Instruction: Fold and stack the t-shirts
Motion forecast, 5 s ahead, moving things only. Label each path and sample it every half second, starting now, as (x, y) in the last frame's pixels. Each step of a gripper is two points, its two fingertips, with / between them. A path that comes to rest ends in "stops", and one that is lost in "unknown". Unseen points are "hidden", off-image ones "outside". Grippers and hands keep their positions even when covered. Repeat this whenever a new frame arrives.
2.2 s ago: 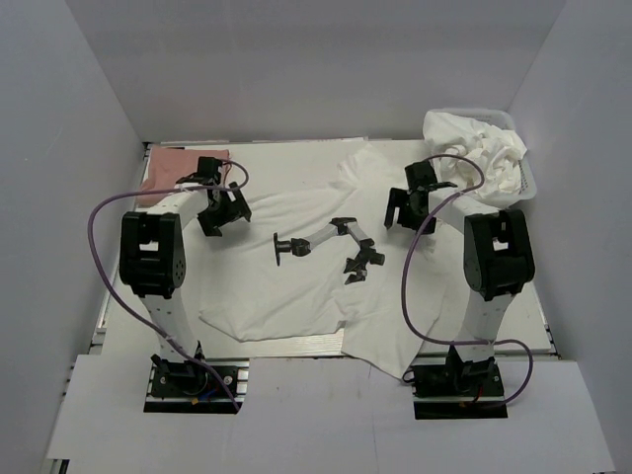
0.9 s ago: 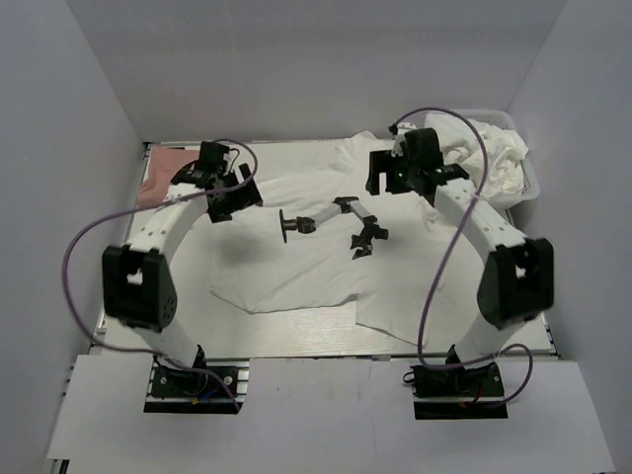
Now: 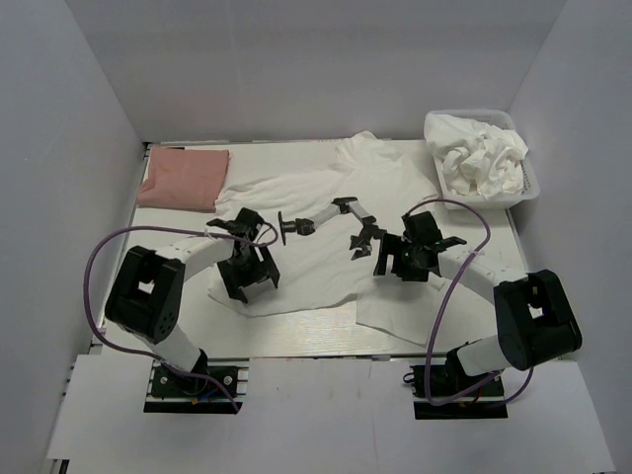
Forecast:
white t-shirt with robot print: (334, 238) (333, 239) (333, 239) (333, 239) (333, 239) (333, 239) (333, 239) (332, 236) (335, 226) (335, 216) (334, 211)
robot's left gripper: (247, 300)/(275, 287) (210, 340)/(240, 322) (213, 328)/(236, 303) (211, 329)/(229, 306) (219, 319)/(222, 315) (222, 314)/(222, 314) (221, 313)/(221, 313) (223, 301)/(223, 301) (223, 273)/(223, 273) (224, 257)/(224, 257) (218, 244)/(218, 244)
robot's right gripper: (376, 273)/(403, 278) (381, 266)/(408, 273) (383, 260)/(410, 264) (395, 281)/(423, 288) (405, 293)/(435, 304) (407, 314)/(436, 328) (414, 326)/(418, 328) (412, 302)/(412, 302) (409, 236)/(409, 236) (409, 207)/(409, 207) (412, 200)/(412, 200)

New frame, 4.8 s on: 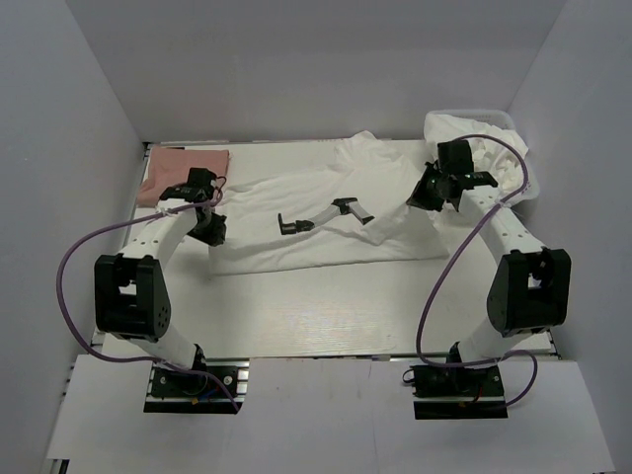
white t-shirt with robot print: (335, 211) (334, 210) (334, 210) (334, 210) (334, 210) (334, 210) (334, 210) (334, 210) (334, 211) (334, 216) (333, 240)
robot's left gripper: (220, 241)/(220, 241) (218, 240)/(219, 239) (197, 238)/(209, 211) (197, 266)/(216, 241) (191, 278)/(212, 253) (191, 277)/(213, 252) (216, 254)/(236, 231) (234, 241)/(253, 219) (229, 232)/(247, 209) (229, 258)/(249, 236) (223, 284)/(244, 261)
robot's right gripper: (409, 202)/(409, 202) (411, 198)/(411, 198) (396, 187)/(422, 199) (369, 222)/(392, 232) (358, 217)/(381, 226) (343, 164)/(364, 173) (393, 217)/(419, 228) (403, 231)/(429, 241) (407, 232)/(433, 243) (407, 243)/(432, 255) (406, 272)/(431, 287)

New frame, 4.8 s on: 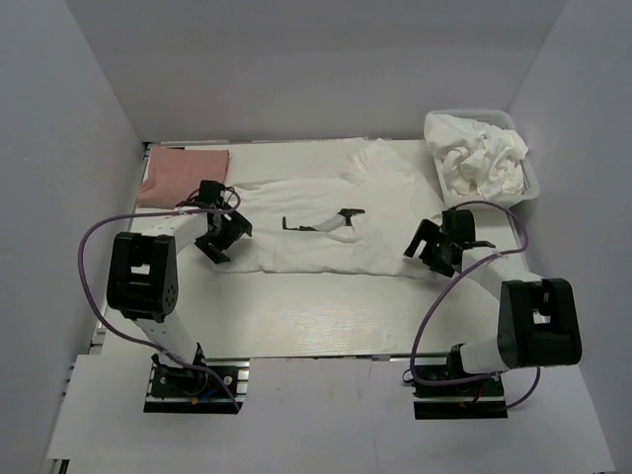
white t-shirt with robot print: (335, 219) (330, 261) (327, 269) (327, 269) (327, 269) (327, 269) (327, 268) (327, 267) (327, 268) (327, 272) (326, 280)
robot's left gripper: (229, 262)/(249, 240) (212, 318)/(234, 294) (194, 262)/(218, 239) (185, 242)/(204, 225) (203, 232)/(210, 226) (209, 227)/(209, 227) (209, 229)/(209, 229) (213, 229)/(213, 229) (212, 229)/(212, 229) (206, 241)/(206, 241) (199, 256)/(199, 256)
robot's right gripper: (406, 254)/(431, 267) (405, 302)/(430, 320) (411, 243)/(438, 257) (402, 176)/(429, 185) (394, 170)/(420, 176) (375, 171)/(399, 172) (360, 182)/(384, 179) (363, 177)/(373, 177) (376, 185)/(376, 185) (392, 205)/(392, 205) (420, 235)/(420, 235)

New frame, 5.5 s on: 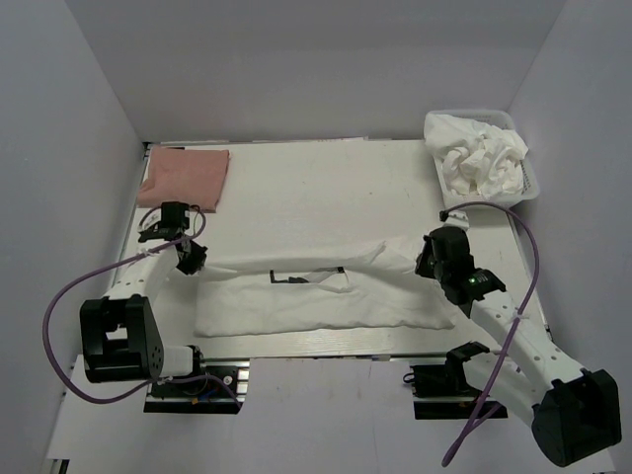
white t-shirt with robot print: (325, 287) (325, 287) (325, 287) (325, 287) (325, 287) (324, 288) (324, 288) (324, 288) (324, 289) (323, 287) (313, 266)
robot's left gripper: (198, 268)/(200, 265) (178, 299)/(196, 269) (188, 274)/(211, 249) (187, 274)/(210, 250) (188, 275)/(212, 250) (189, 276)/(213, 253) (193, 275)/(217, 252) (227, 262)/(251, 243) (210, 296)/(236, 279) (211, 280)/(237, 262) (238, 265)/(266, 252)
robot's right gripper: (421, 259)/(421, 259) (412, 272)/(440, 285) (367, 263)/(392, 267) (359, 319)/(379, 317) (364, 259)/(392, 261) (350, 285)/(373, 286) (357, 304)/(377, 302) (376, 279)/(403, 287) (386, 282)/(414, 292) (383, 274)/(410, 285) (369, 227)/(396, 234)

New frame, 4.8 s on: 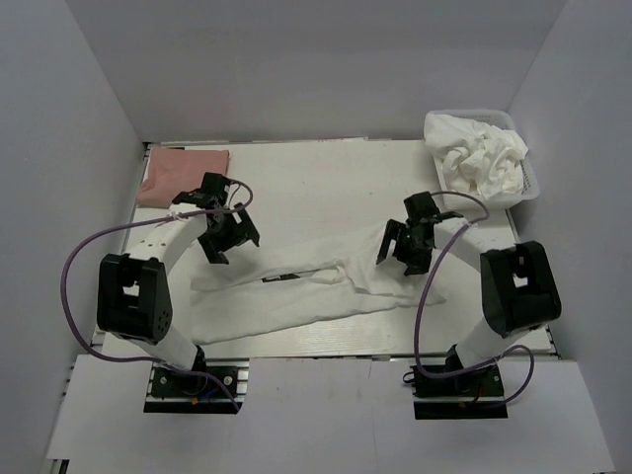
white t-shirt with robot print: (320, 283) (304, 244) (309, 245) (319, 248) (328, 251) (328, 250) (330, 240) (336, 229) stops
robot's left gripper: (229, 261)/(257, 245) (240, 272)/(270, 264) (253, 294)/(284, 294) (289, 318)/(322, 322) (284, 281)/(319, 280) (266, 280)/(302, 278) (274, 280)/(308, 282) (269, 283)/(303, 283) (228, 319)/(262, 305) (228, 323)/(261, 307) (246, 318)/(279, 308)
robot's right gripper: (379, 262)/(406, 272) (348, 183)/(372, 187) (346, 185)/(369, 187) (334, 171)/(356, 173) (335, 159)/(361, 157) (338, 260)/(365, 259) (335, 222)/(360, 223) (352, 230)/(379, 227) (307, 288)/(331, 271) (334, 302)/(360, 285) (349, 312)/(379, 302)

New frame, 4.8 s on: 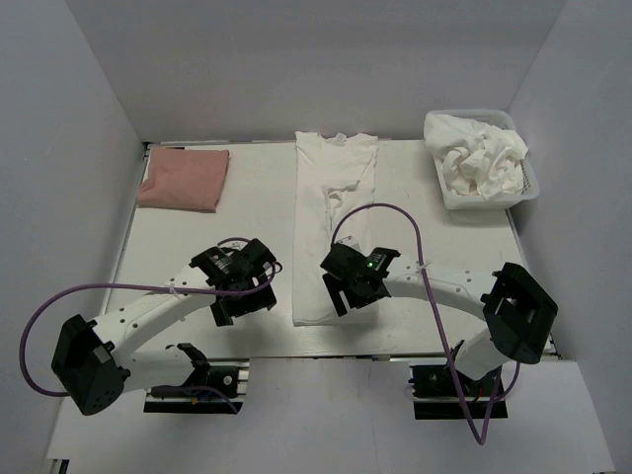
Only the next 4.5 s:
white t-shirt with robot print: (336, 229) (336, 229) (336, 230) (337, 233) (336, 227) (336, 206) (336, 201) stops
robot's left gripper: (233, 321)/(267, 308) (267, 318)/(296, 314) (297, 323)/(307, 321) (298, 330)/(298, 330) (305, 291)/(305, 291) (302, 226)/(302, 226) (304, 207)/(304, 207) (292, 196)/(319, 190) (258, 232)/(288, 224) (237, 258)/(269, 247)
robot's right gripper: (344, 308)/(373, 296) (358, 305)/(389, 301) (359, 312)/(385, 312) (369, 330)/(369, 330) (367, 300)/(367, 300) (373, 228)/(373, 228) (375, 206)/(375, 206) (357, 199)/(383, 206) (324, 214)/(347, 215) (310, 209)/(334, 207)

